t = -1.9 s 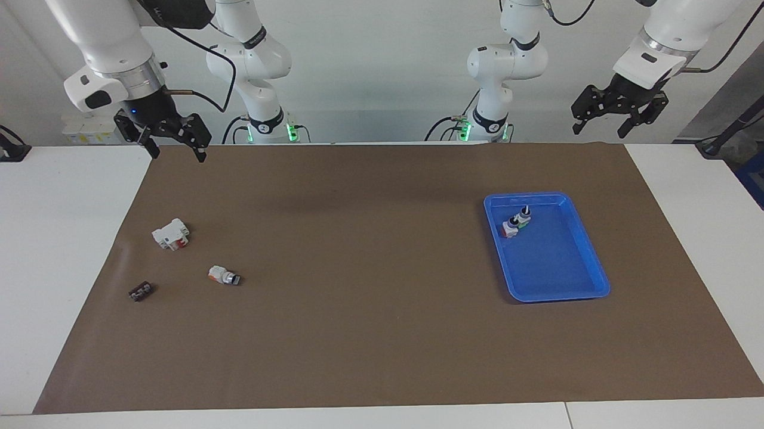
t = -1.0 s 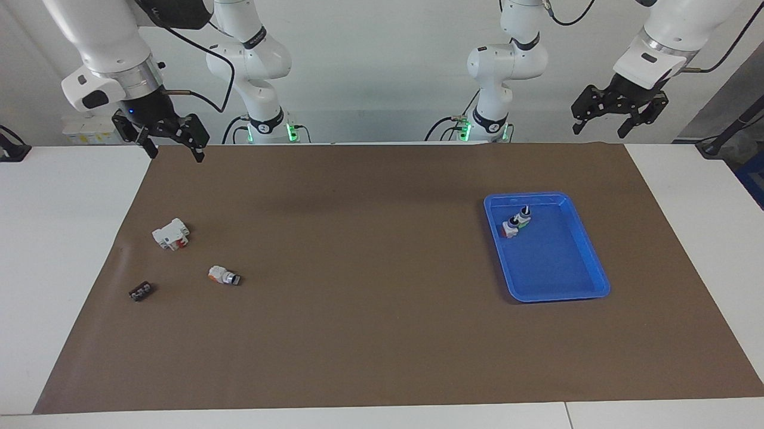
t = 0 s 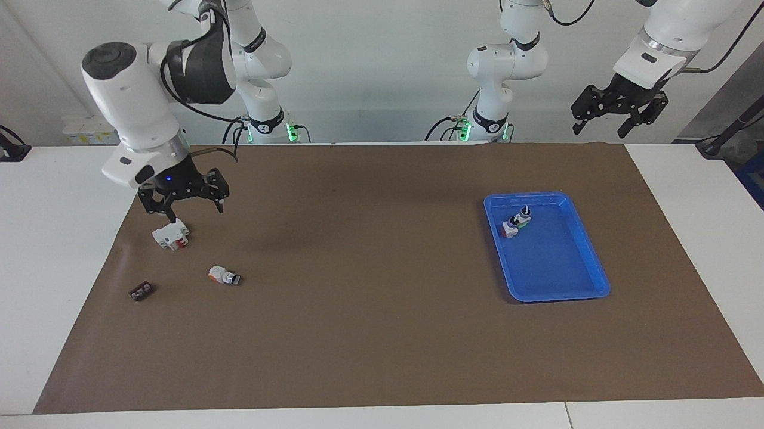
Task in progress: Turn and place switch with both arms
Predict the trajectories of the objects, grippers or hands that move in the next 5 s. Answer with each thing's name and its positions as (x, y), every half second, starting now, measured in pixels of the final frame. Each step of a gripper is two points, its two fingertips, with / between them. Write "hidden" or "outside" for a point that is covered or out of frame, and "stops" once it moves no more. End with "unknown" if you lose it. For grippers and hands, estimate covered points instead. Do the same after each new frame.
white switch with black knob and orange end: (224, 275) (224, 275) (224, 275) (224, 275) (224, 275) (226, 274) (277, 245) (329, 217) (381, 161) (407, 133) (418, 120)
robot's left gripper: (578, 131)/(620, 134) (578, 131)/(620, 134) (578, 131)/(620, 134) (578, 131)/(620, 134) (578, 131)/(620, 134) (578, 131)/(620, 134) (578, 131)/(620, 134) (575, 129)/(617, 133) (546, 133)/(588, 139) (498, 121)/(532, 131) (465, 104)/(488, 112)
robot's right gripper: (176, 220)/(220, 211) (201, 274)/(230, 249) (206, 276)/(233, 252) (206, 280)/(233, 255) (210, 282)/(232, 258) (216, 280)/(227, 269) (264, 268)/(269, 257) (336, 220)/(338, 209) (387, 159)/(388, 149) (409, 139)/(408, 129) (411, 137)/(411, 127)

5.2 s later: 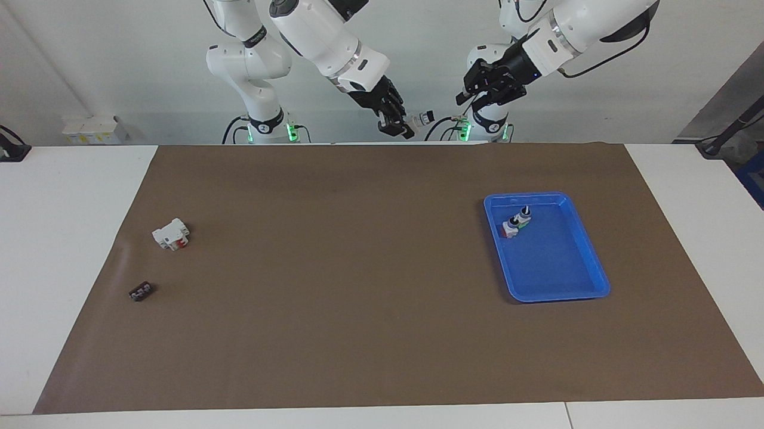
robot's left gripper: (459, 102)/(475, 108) (443, 110)/(454, 116) (434, 110)/(443, 116) (432, 114)/(438, 118) (432, 113)/(434, 115) (432, 113)/(434, 115) (430, 113)/(432, 113) stops

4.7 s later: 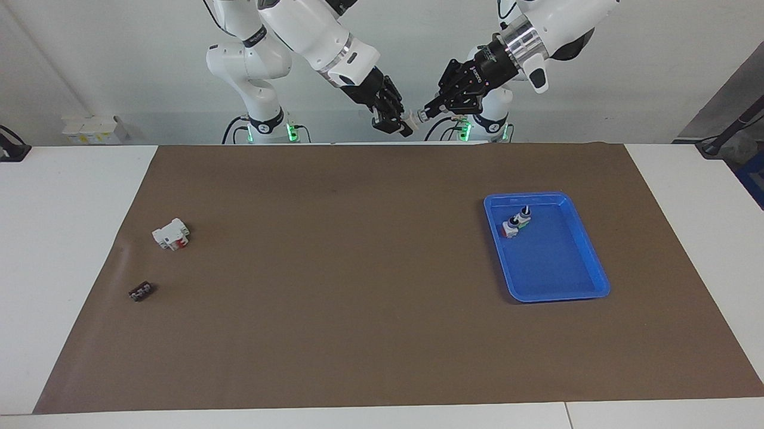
white switch with black knob and orange end: (414, 118) (413, 121) (413, 125) (426, 139) (461, 161) (507, 185) (542, 201) (547, 216) (547, 224) (544, 227) (543, 229)
robot's left gripper: (429, 115)/(427, 111) (429, 116)/(427, 113) (428, 117)/(426, 114) (441, 128)/(439, 125) (469, 155)/(466, 152) (518, 174)/(517, 172) (550, 190)/(550, 188) (555, 211)/(556, 209) (554, 216)/(556, 214) (549, 219)/(555, 212) (555, 210)/(575, 201)
robot's right gripper: (409, 135)/(410, 125) (409, 137)/(410, 127) (410, 141)/(412, 114) (393, 148)/(399, 118) (340, 159)/(355, 130) (282, 182)/(307, 158) (224, 188)/(266, 171) (156, 167)/(204, 159) (148, 167)/(194, 164) stops

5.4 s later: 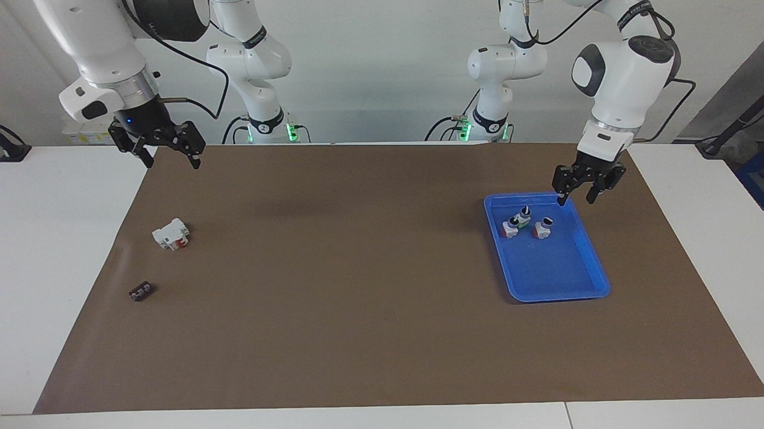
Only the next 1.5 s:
robot's left gripper: (562, 203)/(589, 201) (569, 170)/(613, 171) (576, 150)/(620, 153) (582, 137)/(625, 138)

